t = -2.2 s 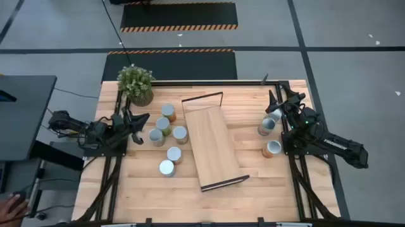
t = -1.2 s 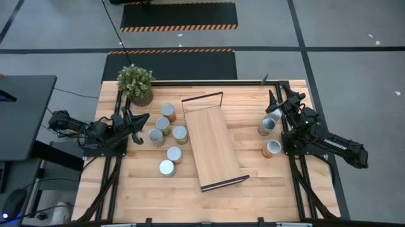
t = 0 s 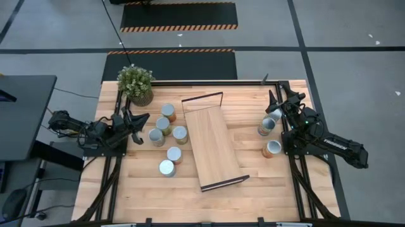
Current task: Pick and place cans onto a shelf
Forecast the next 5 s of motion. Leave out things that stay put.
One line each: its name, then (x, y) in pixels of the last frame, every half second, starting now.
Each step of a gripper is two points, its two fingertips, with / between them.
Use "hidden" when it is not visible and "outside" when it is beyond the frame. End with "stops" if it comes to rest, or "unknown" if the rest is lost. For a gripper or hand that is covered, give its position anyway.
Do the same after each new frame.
robot's left gripper: (149, 114)/(149, 115) (152, 118)/(152, 119) (150, 120)/(151, 121) (148, 133)/(148, 134) (144, 129)/(144, 130) stops
robot's right gripper: (270, 90)/(283, 85) (270, 90)/(283, 85) (271, 89)/(282, 85) (260, 99)/(266, 89) (249, 102)/(256, 91) (243, 109)/(251, 98) (255, 112)/(264, 101) (263, 107)/(276, 100) (266, 114)/(278, 106) (270, 123)/(282, 116) (268, 122)/(277, 115)

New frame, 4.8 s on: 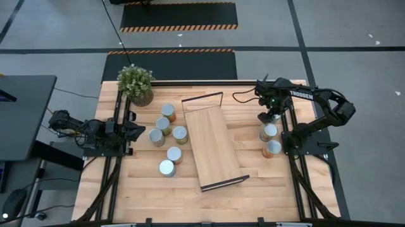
green can: (273, 117) (263, 118) (254, 119) (245, 120) (240, 129) (233, 135) (227, 137) hidden hidden hidden (221, 134)
robot's right gripper: (269, 122)/(278, 115) (265, 123)/(273, 116) (254, 120)/(261, 111) (248, 126)/(254, 116) (246, 136)/(252, 125) (238, 143)/(242, 130) (232, 143)/(233, 129) (227, 137)/(223, 124) (228, 143)/(221, 131) (229, 139)/(222, 125) (231, 129)/(225, 114)

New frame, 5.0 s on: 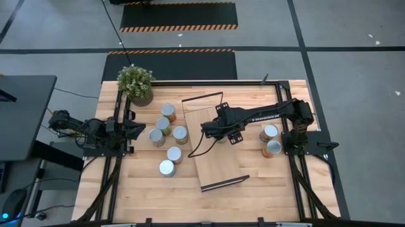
green can: (221, 134) (221, 134) (221, 134) (217, 128) (215, 126) (215, 125) (215, 117) stops
robot's left gripper: (145, 125)/(145, 126) (145, 125)/(145, 126) (145, 125)/(145, 126) (145, 124)/(145, 126) (145, 124)/(145, 126) (145, 125)/(145, 126) (145, 125)/(145, 126) (147, 123)/(147, 125) (151, 128)/(151, 130) (158, 125)/(159, 130) (174, 116)/(178, 122)
robot's right gripper: (231, 129)/(225, 114) (235, 126)/(231, 110) (233, 133)/(234, 116) (227, 128)/(229, 112) (225, 127)/(228, 111) (217, 133)/(219, 117) (216, 121)/(219, 106) (217, 125)/(219, 109) (224, 130)/(226, 114) (227, 129)/(228, 113) (233, 127)/(235, 110)

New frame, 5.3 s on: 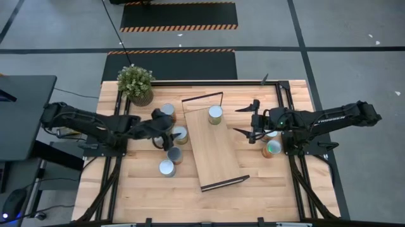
green can: (180, 135) (180, 135) (180, 135) (181, 135) (181, 135) (183, 135) (189, 130) (196, 125) (196, 123) hidden hidden
robot's left gripper: (177, 122)/(182, 134) (179, 126)/(183, 139) (173, 126)/(176, 139) (176, 128)/(177, 142) (179, 129)/(181, 141) (178, 128)/(181, 139) (183, 122)/(190, 132) (191, 119)/(198, 127) (191, 116)/(199, 128) (191, 108)/(198, 122) (190, 104)/(197, 118)

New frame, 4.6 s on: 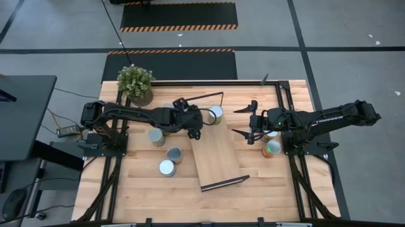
blue and yellow can: (268, 133) (268, 133) (268, 133) (268, 133) (268, 133) (268, 133) (268, 133) (268, 133) (268, 133) (247, 130) hidden
robot's left gripper: (191, 107)/(198, 121) (191, 105)/(197, 119) (187, 113)/(194, 128) (186, 115)/(193, 130) (187, 120)/(193, 135) (187, 129)/(192, 144) (187, 139)/(189, 155) (187, 142)/(189, 157) (187, 141)/(189, 157) (182, 136)/(185, 154) (182, 136)/(185, 153)
robot's right gripper: (232, 129)/(233, 112) (231, 130)/(233, 113) (227, 120)/(231, 105) (220, 115)/(225, 101) (220, 116)/(224, 101) (237, 132)/(239, 117) (258, 136)/(262, 123) (263, 135)/(269, 123) (267, 137)/(273, 126) (248, 132)/(252, 119) (226, 142)/(224, 129)

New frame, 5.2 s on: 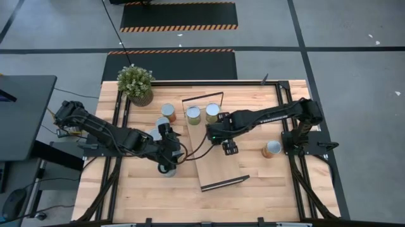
robot's left gripper: (181, 136)/(184, 153) (181, 136)/(184, 153) (181, 136)/(184, 153) (182, 136)/(185, 153) (182, 136)/(185, 153) (177, 137)/(180, 154) (165, 117)/(174, 130) (156, 117)/(165, 128) (141, 136)/(149, 148) (151, 132)/(161, 143) (151, 133)/(159, 142)
robot's right gripper: (224, 143)/(221, 129) (224, 140)/(221, 124) (225, 142)/(221, 126) (223, 138)/(219, 123) (218, 130)/(215, 116) (224, 134)/(223, 117) (236, 139)/(236, 122) (238, 139)/(239, 123) (237, 141)/(237, 124) stops

